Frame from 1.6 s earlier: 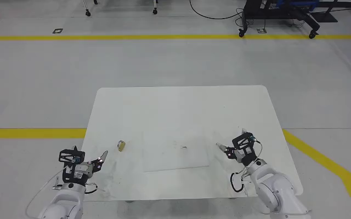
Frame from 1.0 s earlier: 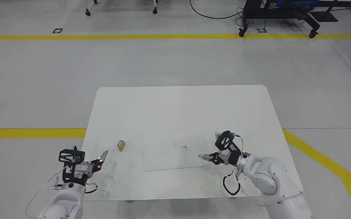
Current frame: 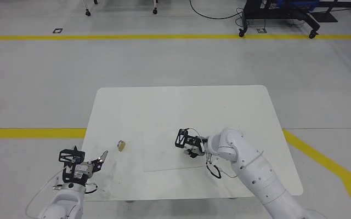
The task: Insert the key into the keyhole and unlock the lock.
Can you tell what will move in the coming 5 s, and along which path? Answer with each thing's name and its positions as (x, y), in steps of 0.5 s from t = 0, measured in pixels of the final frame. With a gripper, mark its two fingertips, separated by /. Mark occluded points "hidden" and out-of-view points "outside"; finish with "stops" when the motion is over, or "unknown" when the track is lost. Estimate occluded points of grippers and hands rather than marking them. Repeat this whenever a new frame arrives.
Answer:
small silver key: hidden hidden hidden (196, 140) (196, 142) (194, 141) (192, 139) (192, 137) (190, 136) (182, 141) (179, 143)
white paper sheet: (175, 149) (176, 146) (178, 144) (184, 144) (184, 146) (181, 149) (179, 154) stops
robot's left gripper: (73, 148)/(109, 153) (73, 148)/(109, 153) (73, 148)/(109, 153) (73, 148)/(109, 153) (71, 147)/(108, 151) (133, 147)/(158, 180) (154, 143)/(176, 170) (151, 144)/(174, 170) (166, 154)/(175, 170) (175, 146)/(179, 152) (177, 146)/(179, 149)
robot's right gripper: (183, 155)/(187, 141) (183, 149)/(184, 144) (188, 137)/(188, 136) (195, 142)/(196, 141) (195, 143)/(195, 143) (191, 143)/(191, 143) (191, 139)/(191, 138) (192, 136)/(192, 136) (191, 135)/(191, 135) (183, 139)/(183, 139) (180, 140)/(180, 140)

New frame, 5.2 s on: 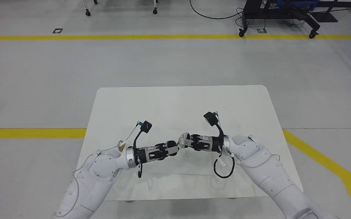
small silver key: (179, 143) (177, 145) (177, 145) (177, 146) (177, 149) (177, 149) (181, 146) (195, 134) stops
robot's left gripper: (178, 147)/(179, 148) (175, 145)/(177, 146) (176, 146)/(176, 146) (172, 145)/(172, 145) (173, 148)/(173, 148) (175, 149)/(175, 149) (171, 145)/(173, 149) (111, 134)/(130, 145) (111, 133)/(134, 145) (121, 139)/(129, 143) (119, 143)/(123, 145)
robot's right gripper: (179, 141)/(179, 141) (177, 144)/(177, 144) (178, 143)/(178, 143) (179, 149)/(179, 147) (180, 151)/(179, 147) (179, 149)/(179, 148) (180, 146)/(180, 146) (198, 130)/(198, 130) stops

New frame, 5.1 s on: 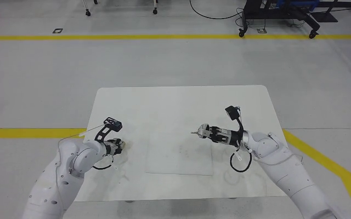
small silver key: (196, 132) (196, 132) (196, 132) (196, 132) (196, 132) (201, 104) (206, 94) (188, 98) (179, 103) (184, 99) (184, 100)
brass padlock: (122, 146) (124, 146) (125, 146) (127, 139) (146, 150) (166, 127) (171, 120) (190, 113) (178, 113) (170, 108) (172, 111)
robot's left gripper: (120, 144)/(124, 146) (120, 142)/(126, 145) (125, 143)/(126, 143) (122, 134)/(122, 134) (148, 149)/(148, 150) (163, 127)/(163, 127) (171, 119)/(170, 119) (189, 113)/(189, 113) (184, 107)/(184, 106) (175, 101)/(175, 101) (177, 104)/(177, 103)
robot's right gripper: (198, 131)/(198, 131) (198, 131)/(198, 131) (198, 131)/(198, 131) (198, 131)/(198, 131) (198, 131)/(198, 131) (204, 102)/(204, 101) (211, 94)/(211, 94) (193, 97)/(192, 97) (184, 102)/(184, 102) (189, 98)/(189, 98) (191, 95)/(191, 95)

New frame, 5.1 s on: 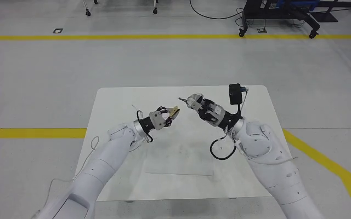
small silver key: (183, 100) (186, 122) (188, 125) (190, 128) (190, 130) (188, 131) (188, 130) (189, 134) stops
brass padlock: (173, 112) (183, 117) (184, 120) (185, 123) (186, 125) (186, 127) (186, 127) (186, 132) stops
robot's left gripper: (180, 108)/(180, 108) (188, 115)/(188, 115) (190, 117)/(190, 117) (190, 119)/(190, 119) (190, 122)/(190, 122) (190, 124)/(190, 124) (190, 126)/(190, 126) (190, 131)/(190, 130) stops
robot's right gripper: (187, 100)/(187, 100) (185, 124)/(185, 123) (187, 123)/(187, 122) (195, 131)/(195, 130) (190, 131)/(190, 131) (190, 133)/(190, 132) (191, 132)/(190, 132) (191, 134)/(191, 134) stops

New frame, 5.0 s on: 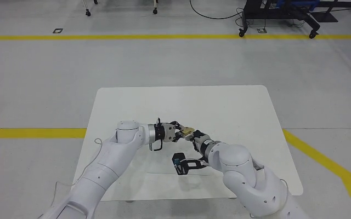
small silver key: (190, 135) (191, 135) (191, 135) (192, 134) (192, 133) (192, 130) (192, 128) (191, 125) (184, 114) (176, 110) (175, 114)
brass padlock: (186, 131) (187, 132) (187, 132) (188, 132) (188, 131) (188, 129) (188, 126) (186, 123) (179, 110) (170, 105) (168, 108)
robot's left gripper: (190, 130)/(190, 130) (190, 130)/(190, 130) (190, 130)/(190, 130) (191, 131)/(191, 131) (190, 129)/(190, 129) (190, 125)/(190, 125) (190, 126)/(190, 125) (190, 125)/(190, 124) (179, 101)/(178, 101) (163, 98)/(163, 97) (167, 100)/(167, 100)
robot's right gripper: (191, 136)/(190, 136) (191, 135)/(191, 135) (191, 136)/(191, 135) (192, 135)/(192, 134) (195, 142)/(191, 121) (200, 145)/(197, 119) (198, 130)/(198, 130) (196, 129)/(196, 129) (194, 138)/(199, 116) (190, 130)/(208, 95) (182, 120)/(186, 106)

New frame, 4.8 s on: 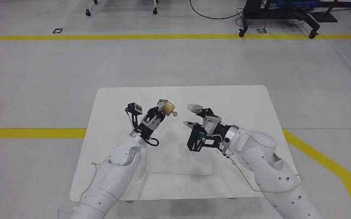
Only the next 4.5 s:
brass padlock: (167, 107) (170, 109) (170, 110) (169, 110) (169, 110) (172, 111) stops
robot's left gripper: (167, 100)/(167, 100) (170, 102)/(170, 102) (171, 103)/(170, 103) (170, 102)/(170, 102) (170, 102)/(170, 102) (173, 104)/(173, 104) (170, 101)/(170, 101) (173, 103)/(173, 103) stops
robot's right gripper: (183, 124)/(191, 103) (179, 121)/(183, 108) (177, 121)/(179, 113) (176, 123)/(176, 120) (179, 127)/(179, 126) (178, 124)/(178, 123) (177, 125)/(178, 116) (179, 123)/(180, 111) (179, 116)/(179, 116) (180, 115)/(180, 115)

